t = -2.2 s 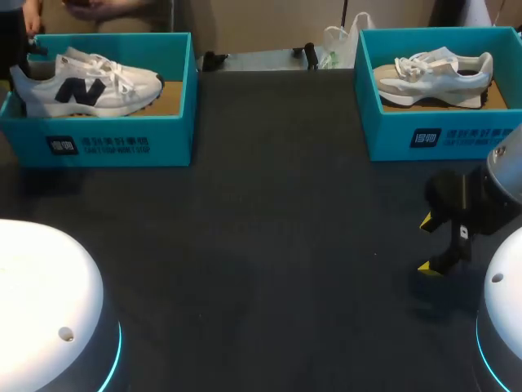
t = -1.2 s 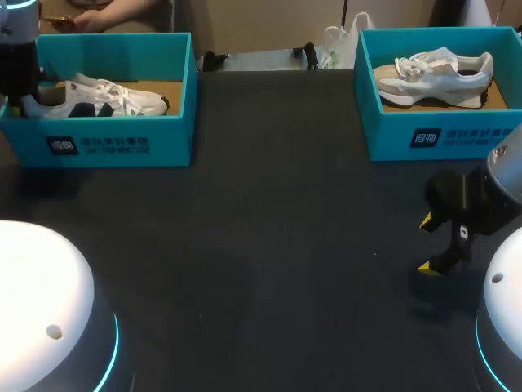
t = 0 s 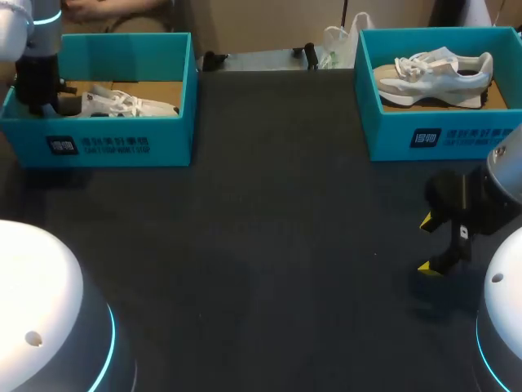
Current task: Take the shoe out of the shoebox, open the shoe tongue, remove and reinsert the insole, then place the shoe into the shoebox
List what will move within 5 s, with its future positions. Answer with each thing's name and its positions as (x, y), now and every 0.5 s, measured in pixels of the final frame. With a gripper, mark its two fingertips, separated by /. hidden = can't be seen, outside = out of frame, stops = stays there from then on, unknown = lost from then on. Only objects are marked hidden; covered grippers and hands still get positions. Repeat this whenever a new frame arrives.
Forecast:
robot's left gripper: (50, 123)/(43, 122) (50, 127)/(43, 126) (55, 129)/(41, 127) (65, 116)/(34, 113) (57, 93)/(15, 91) (33, 80)/outside stops
robot's right gripper: (424, 271)/(425, 233) (424, 271)/(425, 233) (424, 271)/(425, 233) (424, 271)/(425, 233) (424, 271)/(425, 233) (424, 271)/(425, 233) (424, 236)/(434, 203) (432, 166)/(451, 141) (441, 136)/(468, 115) (442, 90)/(479, 76) (455, 58)/(496, 46)

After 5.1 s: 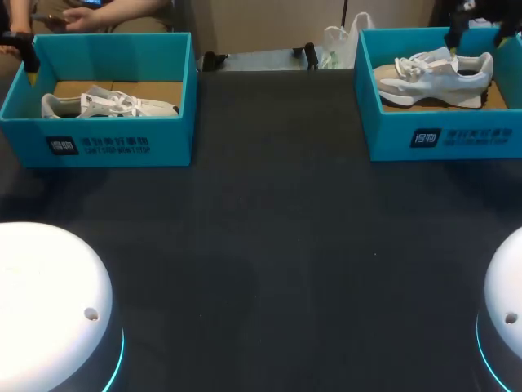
robot's right gripper: (452, 55)/(493, 46) (447, 44)/(487, 36) (461, 31)/(500, 25) (460, 29)/(499, 24) (469, 44)/(506, 38) (470, 55)/(505, 51) (470, 66)/(506, 63) (470, 75)/(504, 72) (469, 81)/(503, 79) (470, 86)/(499, 85) (478, 88)/(491, 88)

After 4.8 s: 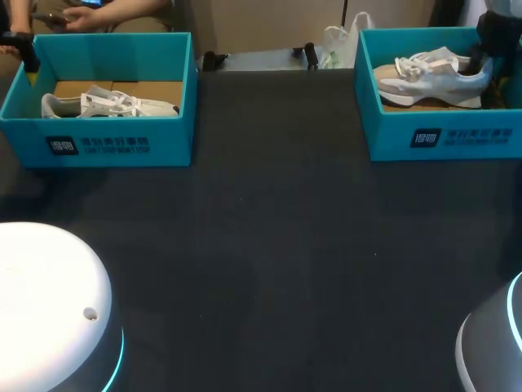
beige and white sneaker: (435, 79) (436, 79) (437, 69) (446, 45) (452, 18) (446, 4) (442, 9) (421, 47) (398, 80) (367, 117) (329, 151)
robot's right gripper: (472, 88)/(496, 87) (482, 87)/(489, 87) (488, 79)/(494, 79) (500, 55)/(507, 55) (511, 27)/(519, 27) (517, 10)/outside (516, 21)/outside (493, 46)/(502, 45) (465, 98)/(475, 96) (455, 113)/(465, 111) (409, 156)/(419, 155)

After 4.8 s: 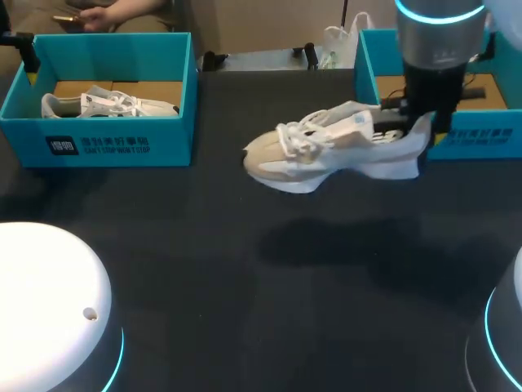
beige and white sneaker: (339, 148) (312, 157) (286, 188) (266, 214) (259, 227) (253, 243) (247, 260) (246, 264) stops
robot's right gripper: (424, 142)/(434, 141) (398, 156)/(408, 155) (378, 183)/(388, 181) (343, 215)/(352, 214) (339, 227)/(348, 226) (332, 245)/(340, 244) (324, 254)/(332, 253) (322, 259)/(330, 258) (313, 261)/(334, 258) (293, 251)/(338, 245) (307, 240)/(349, 225)

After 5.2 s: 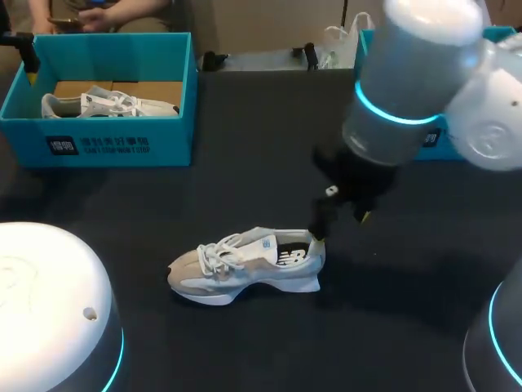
robot's right gripper: (317, 242)/(355, 222) (343, 215)/(370, 197) (355, 216)/(364, 196) (370, 224)/(375, 192) (378, 236)/(381, 201) (387, 242)/(385, 206) (390, 255)/(386, 220) (379, 269)/(374, 232) (355, 273)/(351, 237) (337, 276)/(333, 240) (323, 278)/(318, 242)

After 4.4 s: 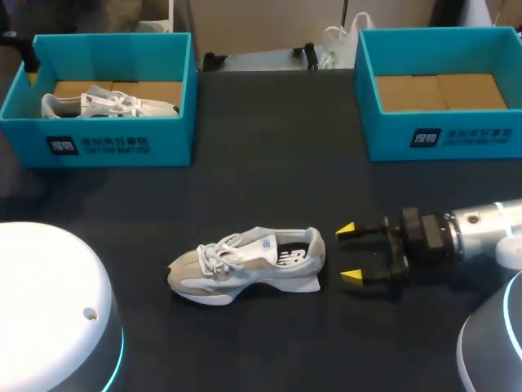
robot's left gripper: (31, 83)/outside (31, 83)/outside (31, 83)/outside (31, 83)/outside (31, 83)/outside (31, 83)/outside (31, 83)/outside (31, 83)/outside (31, 83)/outside (31, 83)/outside (50, 84)/(0, 92)
robot's right gripper: (344, 276)/(340, 240) (325, 277)/(320, 241) (316, 280)/(311, 243) (310, 280)/(305, 243) (302, 282)/(297, 246) (297, 282)/(292, 247) (293, 284)/(289, 249) (290, 281)/(287, 248) (291, 278)/(292, 245) stops

